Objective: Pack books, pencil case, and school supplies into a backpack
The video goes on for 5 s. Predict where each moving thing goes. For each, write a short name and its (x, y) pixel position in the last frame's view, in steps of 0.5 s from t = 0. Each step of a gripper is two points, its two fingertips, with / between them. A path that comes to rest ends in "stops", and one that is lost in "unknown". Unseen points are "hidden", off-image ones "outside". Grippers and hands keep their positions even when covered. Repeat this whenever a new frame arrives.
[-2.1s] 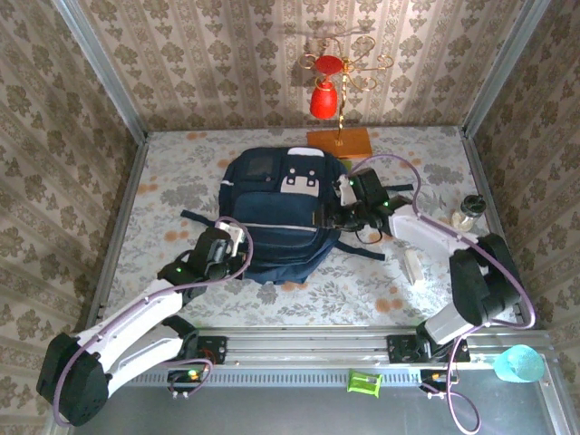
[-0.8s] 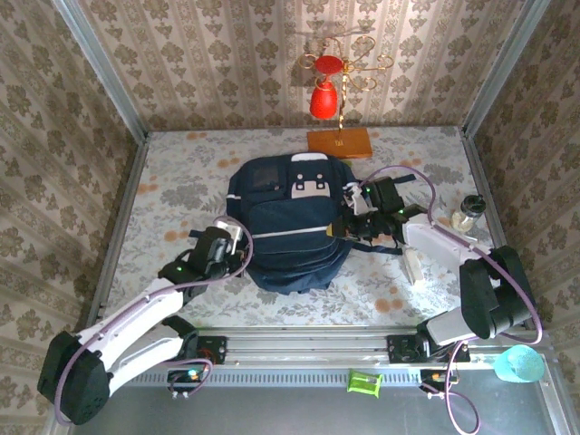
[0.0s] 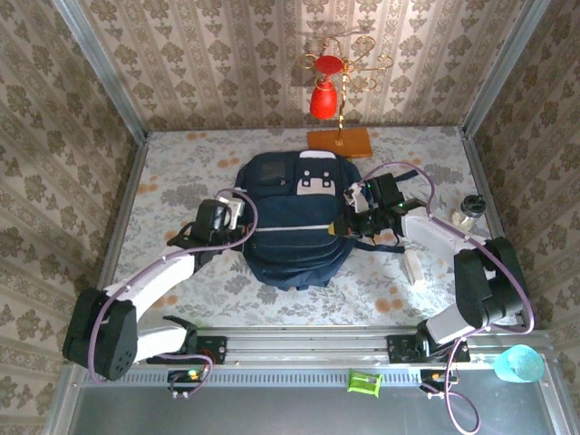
navy blue backpack: (297, 218) (295, 218) (295, 218) (295, 217) (278, 222) (256, 228) stops
green notebook: hidden hidden hidden hidden hidden (319, 172) (319, 172) (319, 172) (322, 173) (334, 174) (345, 183)
left gripper: (248, 229)/(247, 235) (257, 222)/(254, 245) (276, 208)/(289, 241) (287, 220)/(291, 231) (271, 221)/(273, 226) (246, 217)/(247, 222) (232, 215)/(232, 220) (233, 215)/(233, 220) (233, 215)/(233, 220) (234, 214)/(234, 219) (239, 209)/(239, 215)
right gripper: (329, 227)/(330, 232) (323, 220)/(323, 225) (320, 215)/(320, 219) (320, 214)/(320, 218) (302, 204)/(302, 209) (286, 186)/(287, 194) (316, 163)/(318, 178) (320, 165)/(321, 179) (324, 170)/(326, 179) (341, 173)/(341, 178) (358, 186)/(358, 191)

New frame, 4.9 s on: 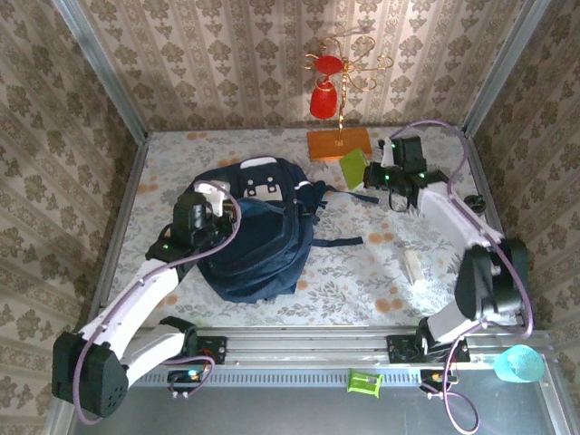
green notebook: (354, 169) (307, 238) (285, 236) (279, 220) (278, 219) (274, 222) stops
white pencil case: (412, 266) (412, 266) (412, 266) (412, 266) (412, 266) (412, 266) (412, 266) (410, 268) (391, 266) (337, 237) (276, 232)
left gripper: (235, 211)/(235, 217) (258, 202)/(258, 208) (264, 206)/(264, 212) stops
right gripper: (365, 172)/(365, 178) (328, 239)/(329, 245) (300, 236)/(300, 241) (290, 225)/(287, 235) (298, 222)/(291, 239) (321, 212)/(314, 230) (351, 208)/(344, 225) (396, 230)/(392, 246) (386, 254)/(392, 268) (333, 228)/(331, 243) (276, 221)/(274, 233)

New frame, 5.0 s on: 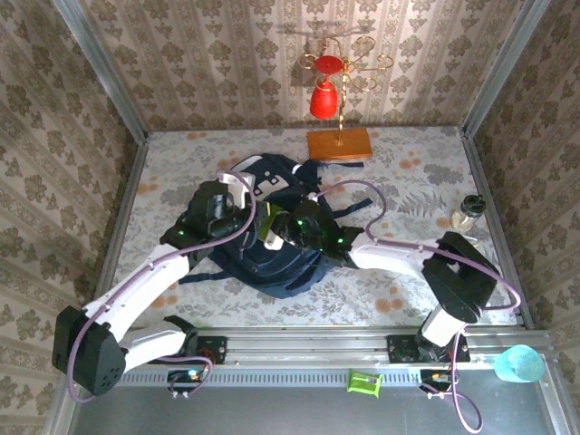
white pencil case: (276, 232) (266, 227) (261, 228) hidden hidden hidden hidden hidden hidden hidden hidden
left gripper: (268, 207)/(268, 212) (266, 206)/(266, 211) (265, 205)/(265, 210) (272, 213)/(272, 218) (285, 227)/(285, 233) (310, 230)/(308, 237) (282, 217)/(282, 224) (276, 223)/(275, 231) (280, 237)/(279, 244) (278, 238)/(277, 246) (269, 236)/(269, 242)
right gripper: (276, 221)/(274, 233) (271, 219)/(269, 228) (272, 209)/(270, 225) (289, 207)/(288, 221) (316, 210)/(316, 219) (326, 191)/(326, 198) (303, 214)/(304, 223) (295, 226)/(296, 236) (304, 214)/(306, 222) (299, 248)/(304, 266) (273, 266)/(279, 284)

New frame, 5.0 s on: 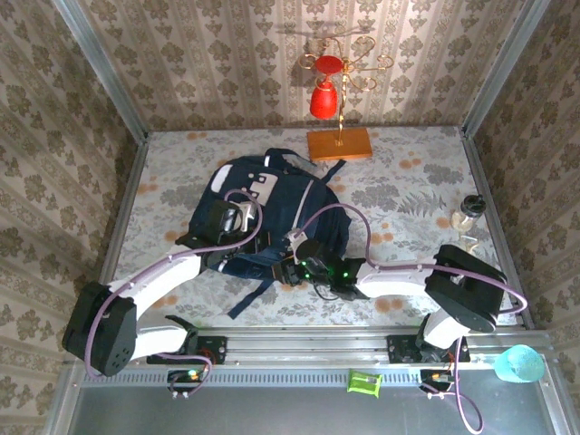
left gripper: (269, 236)/(269, 242) (266, 236)/(266, 242) (266, 236)/(266, 242) (266, 236)/(266, 242) (265, 236)/(265, 242) (257, 235)/(257, 241) (255, 235)/(255, 241) (255, 235)/(255, 241) (255, 235)/(255, 241) (255, 234)/(255, 240) (260, 225)/(264, 241)
right gripper: (273, 266)/(279, 284) (276, 262)/(280, 279) (277, 261)/(280, 274) (282, 259)/(284, 271) (297, 261)/(298, 271) (312, 257)/(313, 267) (304, 259)/(307, 269) (290, 262)/(295, 273) (296, 260)/(301, 270) (303, 251)/(306, 260) (303, 248)/(305, 254)

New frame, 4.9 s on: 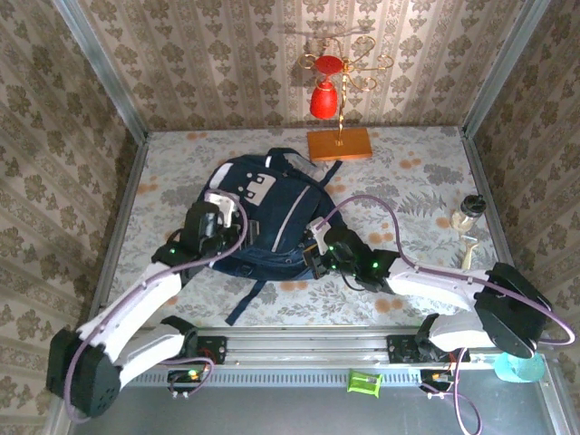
navy blue backpack: (264, 217) (263, 217) (263, 217) (261, 218) (259, 219) (257, 220) (256, 220) (256, 221) (256, 225) stops
left gripper: (258, 224)/(257, 236) (266, 229)/(290, 264) (287, 242)/(300, 263) (291, 248)/(297, 258) (279, 246)/(283, 252) (279, 231)/(294, 252) (289, 227)/(304, 249) (291, 240)/(295, 246) (275, 245)/(278, 251) (275, 249)/(277, 254) (275, 251)/(277, 256)
right gripper: (304, 247)/(305, 254) (303, 248)/(304, 254) (305, 248)/(306, 253) (309, 243)/(310, 248) (315, 227)/(317, 233) (311, 230)/(313, 235) (309, 234)/(311, 239) (310, 233)/(312, 238) (314, 227)/(316, 233) (318, 221)/(320, 227) (316, 219)/(318, 225)

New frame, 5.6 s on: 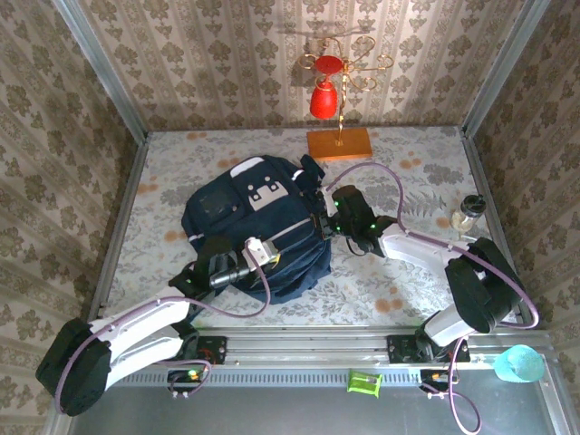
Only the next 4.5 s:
navy blue backpack: (256, 227) (257, 228) (259, 230) (271, 235) (289, 240) (298, 228) stops
left gripper: (276, 254)/(278, 258) (277, 256)/(279, 260) (278, 258)/(280, 263) (280, 259)/(281, 264) (284, 258)/(285, 263) (281, 232)/(284, 252) (262, 225)/(263, 245) (217, 220)/(238, 229) (172, 215)/(213, 213) (168, 216)/(212, 213)
right gripper: (314, 216)/(315, 222) (316, 216)/(319, 226) (295, 199)/(296, 209) (309, 211)/(310, 220) (328, 224)/(328, 232) (339, 208)/(339, 221) (356, 197)/(364, 215) (375, 201)/(401, 214) (394, 205)/(438, 213) (397, 202)/(445, 209)

